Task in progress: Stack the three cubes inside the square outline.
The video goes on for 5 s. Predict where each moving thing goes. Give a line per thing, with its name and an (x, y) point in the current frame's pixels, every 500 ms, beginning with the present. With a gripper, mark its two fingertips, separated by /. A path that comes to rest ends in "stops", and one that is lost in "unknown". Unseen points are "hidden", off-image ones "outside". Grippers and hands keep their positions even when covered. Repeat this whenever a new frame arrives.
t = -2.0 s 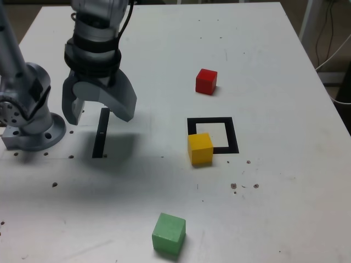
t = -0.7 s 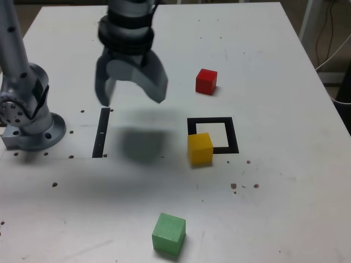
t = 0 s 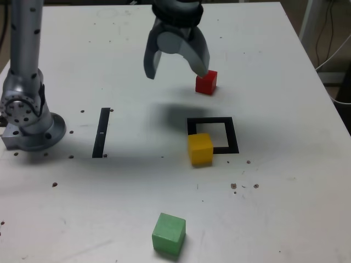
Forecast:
gripper: (201, 87)/(157, 72) (221, 79)/(181, 64) (225, 77)/(186, 62) (225, 79)/(188, 59) (226, 84)/(190, 63) (226, 96)/(192, 76) (217, 97)/(193, 83) (205, 89)/(194, 82) (205, 89)/(194, 83) (208, 88)/(196, 82) (209, 99)/(195, 94)

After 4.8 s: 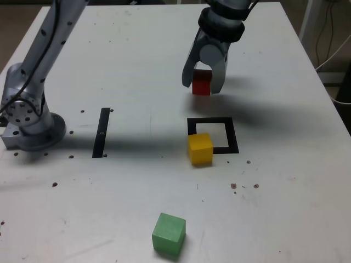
red cube: (202, 82) (205, 97) (209, 111) (211, 120) (212, 126) (212, 129) stops
gripper: (207, 91)/(194, 86) (214, 109)/(200, 105) (214, 119)/(199, 115) (212, 133)/(198, 128) (239, 142)/(197, 129) (236, 144)/(193, 130) (237, 134)/(191, 120) (226, 132)/(179, 115) (210, 147)/(171, 116) (197, 150)/(164, 115) (197, 164)/(165, 127)

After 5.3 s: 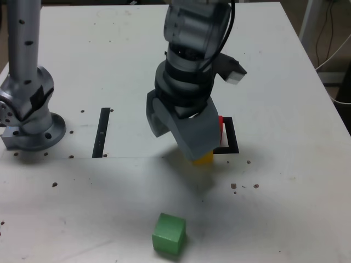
yellow cube: (200, 148) hidden (200, 148) hidden hidden hidden hidden (178, 115) (194, 108) (209, 108) (212, 111)
gripper: (200, 171)/(169, 132) (204, 179)/(174, 141) (205, 181)/(178, 147) (203, 175)/(180, 149) (192, 159)/(181, 146) (189, 159)/(178, 146) (176, 150)/(165, 137) (183, 128)/(168, 117) (203, 120)/(186, 114) (216, 121)/(200, 115) (218, 124)/(201, 118)

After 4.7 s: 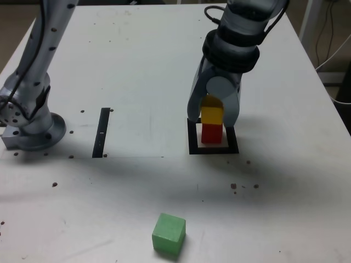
gripper: (217, 122)/(201, 117) (226, 129)/(198, 119) (239, 135)/(195, 118) (236, 120)/(187, 104) (217, 135)/(164, 115) (201, 179)/(143, 154) (199, 226)/(138, 198) (192, 235)/(131, 210) (193, 257)/(137, 231) (176, 260)/(142, 244) (170, 254)/(152, 246)

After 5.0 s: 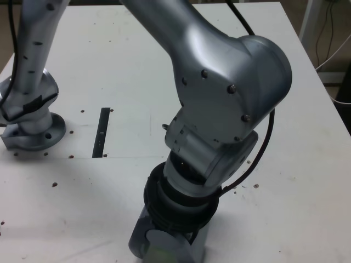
green cube: (169, 234) (164, 234) (166, 212) (176, 174) (186, 137) (196, 107) (201, 103) (206, 99) (210, 98) (212, 100) (213, 101)
gripper: (170, 254)/(152, 246) (167, 252)/(150, 245) (168, 230)/(150, 223) (174, 188)/(156, 182) (184, 149)/(167, 143) (205, 120)/(188, 115) (217, 107)/(202, 103) (211, 111)/(196, 106) (217, 117)/(199, 111) (243, 126)/(196, 109) (244, 126)/(194, 107)

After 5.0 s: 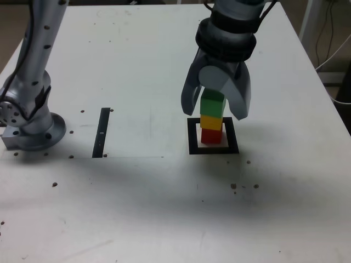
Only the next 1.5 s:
gripper: (244, 126)/(194, 107) (243, 109)/(191, 92) (211, 99)/(158, 83) (162, 102)/(111, 86)

